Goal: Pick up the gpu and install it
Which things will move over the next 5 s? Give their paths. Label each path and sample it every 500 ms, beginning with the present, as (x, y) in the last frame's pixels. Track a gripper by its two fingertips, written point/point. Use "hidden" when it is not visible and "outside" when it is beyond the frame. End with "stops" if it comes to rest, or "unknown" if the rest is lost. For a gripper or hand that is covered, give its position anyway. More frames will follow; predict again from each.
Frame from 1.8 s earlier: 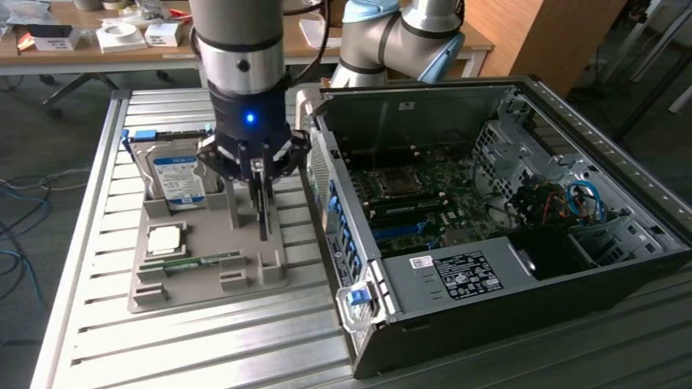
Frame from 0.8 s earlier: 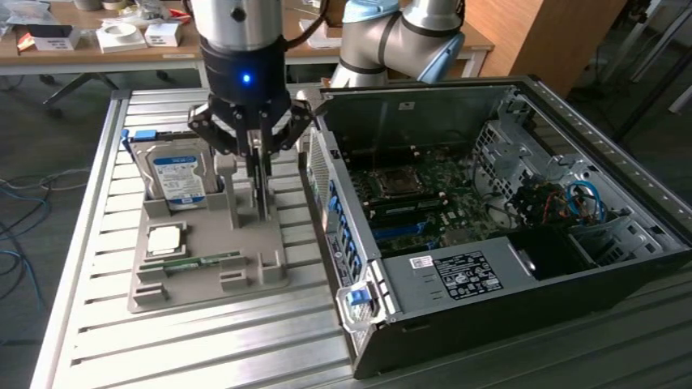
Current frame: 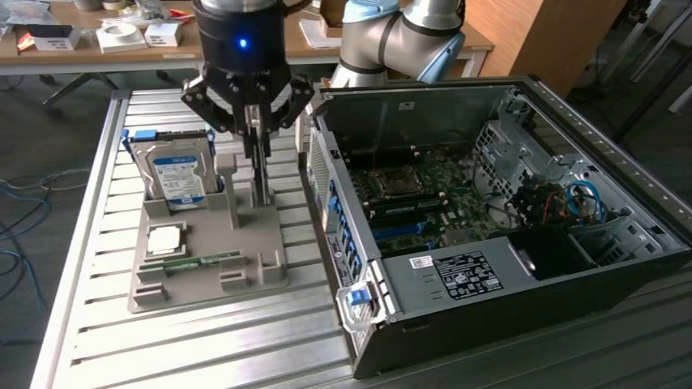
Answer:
graphics card: (256, 155) (256, 144) (255, 134) (254, 124) (254, 118) (256, 118) (267, 116) (279, 115) (293, 114) (305, 113) (319, 113)
gripper: (264, 149)/(250, 151) (263, 137)/(249, 138) (262, 125)/(247, 126) (262, 115)/(246, 116) (261, 112)/(246, 113) (263, 112)/(247, 113) (272, 111)/(256, 112) (283, 110)/(268, 111) (297, 109)/(282, 110) (311, 108)/(296, 109) (324, 107)/(310, 108)

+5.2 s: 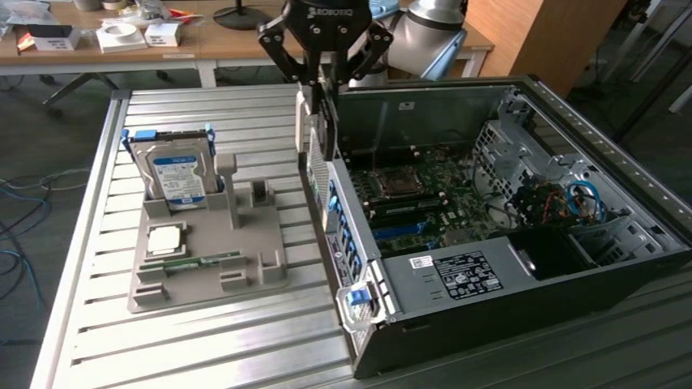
graphics card: (325, 112) (338, 112) (352, 111) (362, 111) (371, 110) (381, 109) (392, 108) (402, 107) (416, 106) (430, 105) (442, 104)
gripper: (329, 107)/(315, 107) (342, 106)/(328, 107) (353, 105)/(340, 106) (364, 105)/(351, 105) (374, 104)/(361, 105) (385, 104)/(372, 104) (396, 103)/(383, 104) (407, 103)/(394, 103) (418, 102)/(406, 102) (433, 101)/(421, 101) (447, 100)/(435, 100)

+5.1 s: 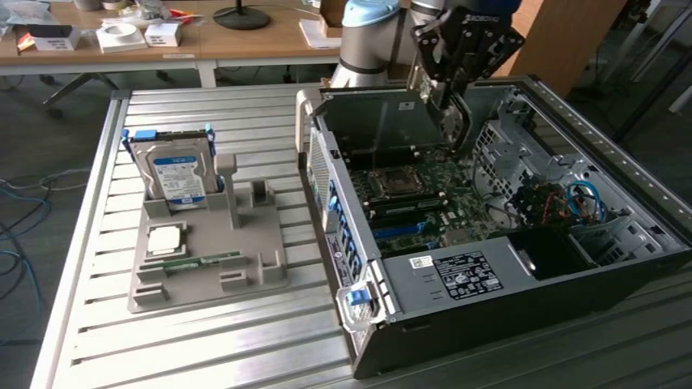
graphics card: (444, 104) (453, 103) (462, 102) (471, 101) (477, 100) (480, 99) stops
gripper: (449, 99)/(437, 100) (461, 98)/(450, 99) (471, 97)/(460, 98) (481, 97)/(469, 97) (489, 96)/(478, 96) (492, 96)/(481, 96) stops

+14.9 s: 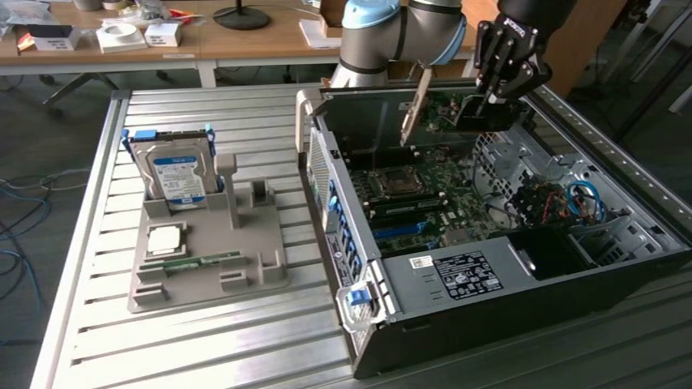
graphics card: (467, 110) (466, 111) (465, 112) (465, 113) (465, 115) (464, 116) (463, 118) (460, 121) (458, 124) stops
gripper: (478, 102)/(484, 109) (477, 102)/(483, 110) (476, 103)/(481, 110) (476, 105)/(481, 112) (475, 107)/(481, 114) (475, 107)/(481, 115) (474, 109)/(479, 117) (470, 112)/(475, 119) (467, 114)/(473, 122) (465, 116)/(471, 124) (464, 118)/(470, 126)

